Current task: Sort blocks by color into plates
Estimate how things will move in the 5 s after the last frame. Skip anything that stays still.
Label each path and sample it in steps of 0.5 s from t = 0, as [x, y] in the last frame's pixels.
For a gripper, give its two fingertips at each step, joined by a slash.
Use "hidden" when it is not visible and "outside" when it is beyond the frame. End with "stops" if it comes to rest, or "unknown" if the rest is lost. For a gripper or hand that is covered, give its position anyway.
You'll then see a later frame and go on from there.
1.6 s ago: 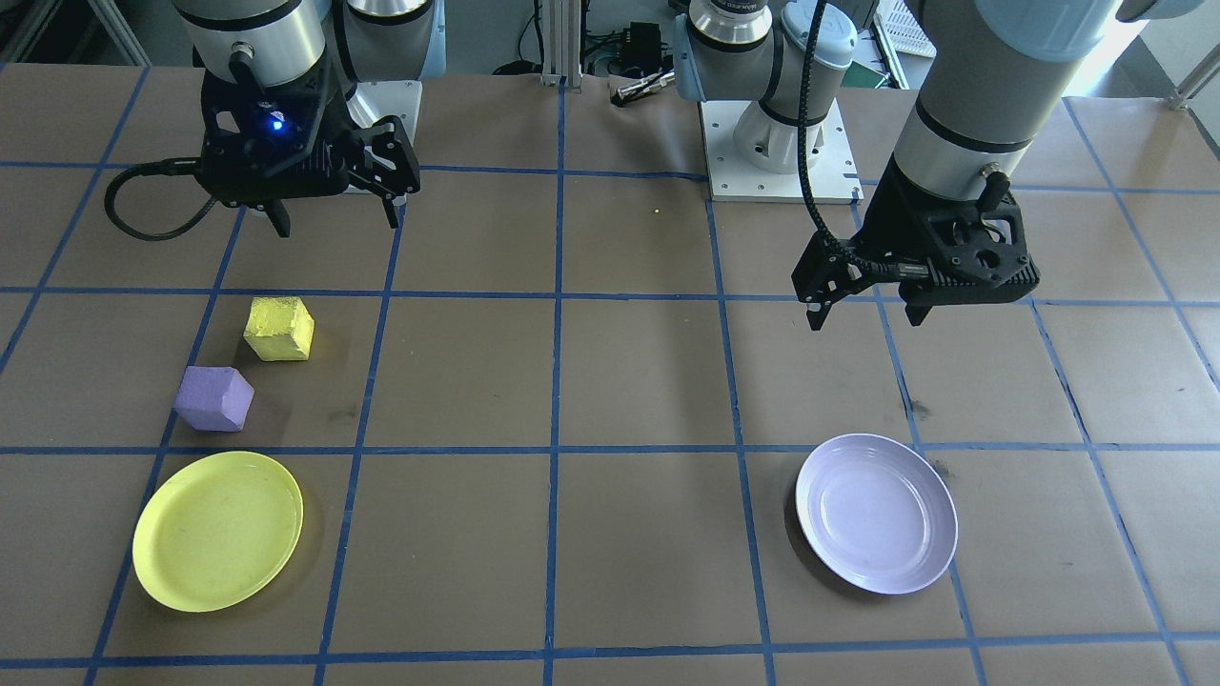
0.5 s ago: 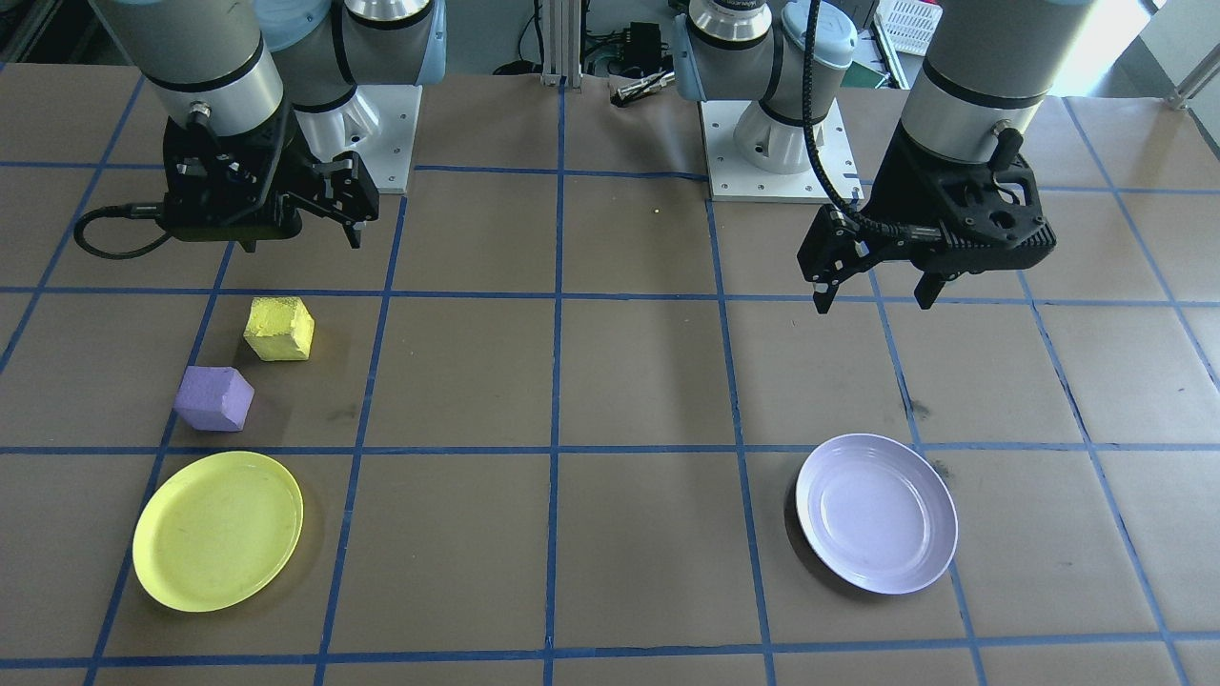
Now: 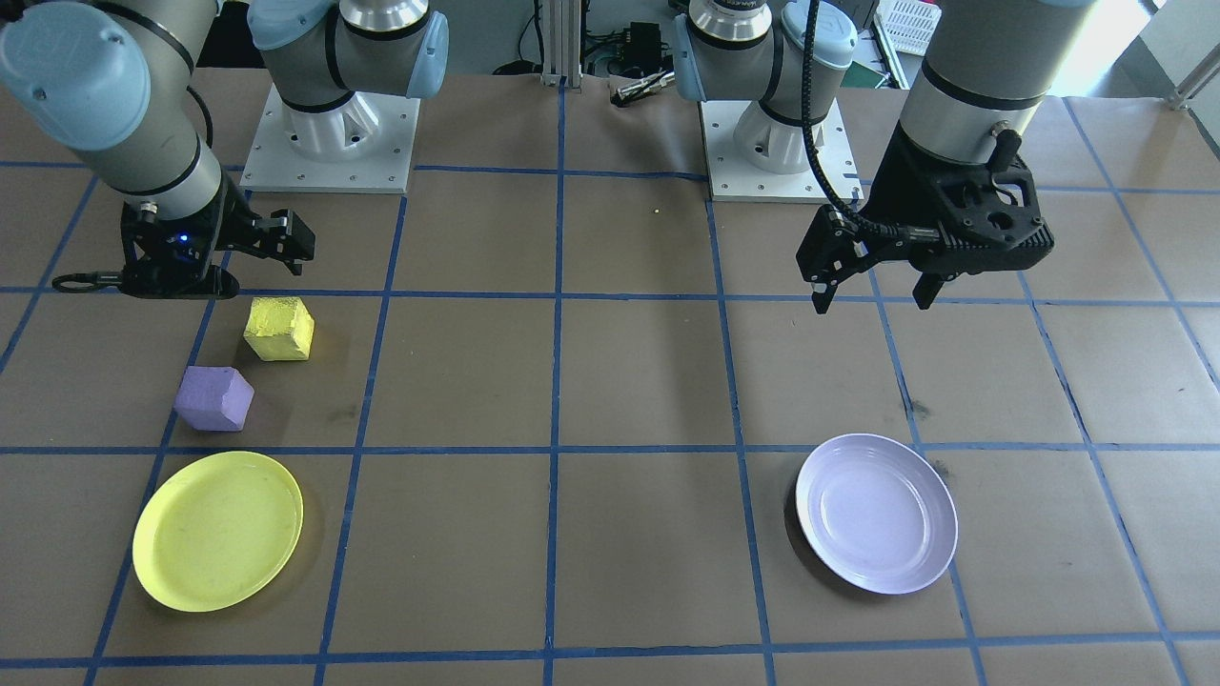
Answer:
yellow block: [278, 328] [282, 330] [285, 332] [275, 342] [235, 371] [202, 400] [216, 437] [230, 473] [238, 494] stops
robot's right gripper: [297, 268]/[212, 268] [300, 295]/[228, 295] [297, 319]/[266, 319] [305, 321]/[274, 321] [268, 328]/[230, 326] [227, 399]/[180, 397] [255, 474]/[196, 475] [261, 476]/[180, 479] [229, 452]/[150, 455] [228, 402]/[170, 402] [234, 385]/[216, 385]

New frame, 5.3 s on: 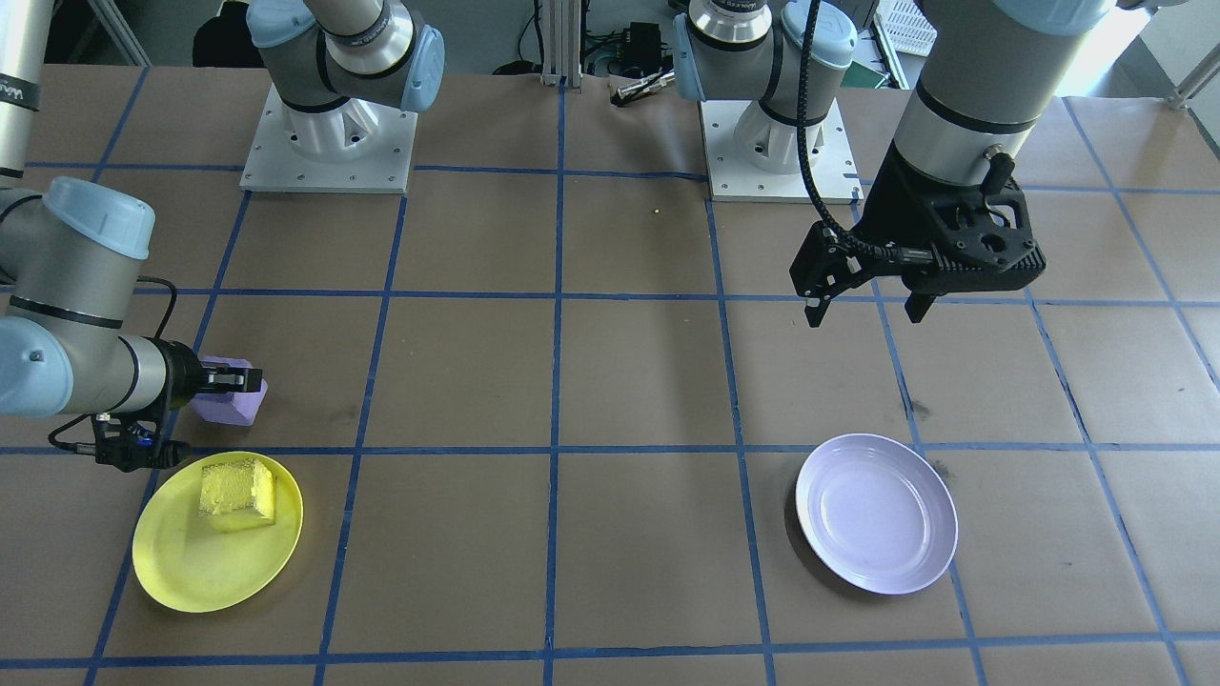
purple block: [229, 393] [369, 370] [506, 349] [560, 355] [615, 362] [636, 365] stops
robot's left gripper: [907, 314]/[814, 319] [905, 318]/[813, 323] [901, 319]/[810, 324] [900, 320]/[809, 325] [904, 320]/[813, 325] [888, 321]/[798, 324] [817, 333]/[731, 336] [736, 323]/[663, 348] [693, 332]/[629, 362] [673, 339]/[611, 366] [659, 349]/[610, 368]
robot's right gripper: [242, 380]/[224, 379] [354, 361]/[334, 359] [523, 334]/[498, 331] [615, 331]/[571, 326] [623, 332]/[570, 327] [622, 335]/[568, 330] [550, 377]/[487, 367] [391, 388]/[316, 371] [302, 338]/[215, 320] [354, 282]/[255, 268] [357, 322]/[253, 314]

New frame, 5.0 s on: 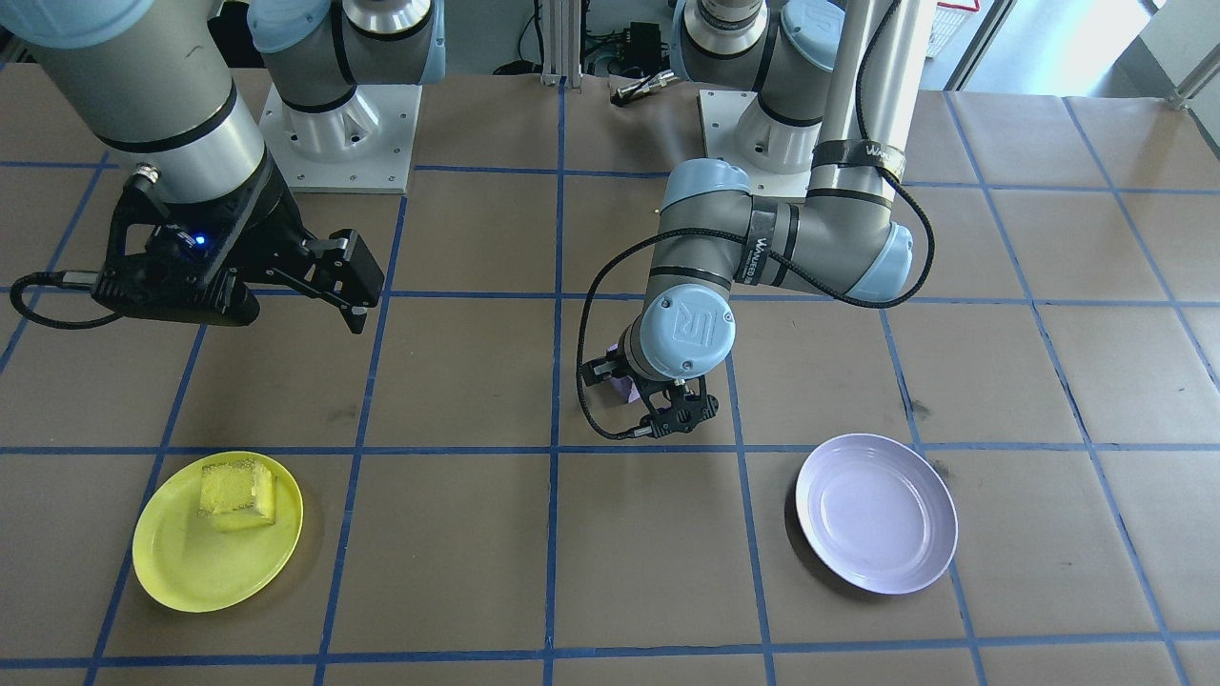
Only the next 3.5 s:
purple block: [635, 370] [636, 374] [673, 384] [757, 416] [872, 466] [914, 497] [910, 516] [907, 528]
robot's left gripper: [658, 350]/[610, 368] [631, 376]/[631, 376] [656, 373]/[656, 373] [771, 427]/[771, 427] [881, 460]/[879, 460] [946, 491]/[870, 486] [954, 485]/[876, 481] [965, 419]/[877, 421]
robot's right gripper: [357, 323]/[253, 314] [367, 267]/[267, 259] [366, 268]/[263, 265] [363, 283]/[259, 281] stops

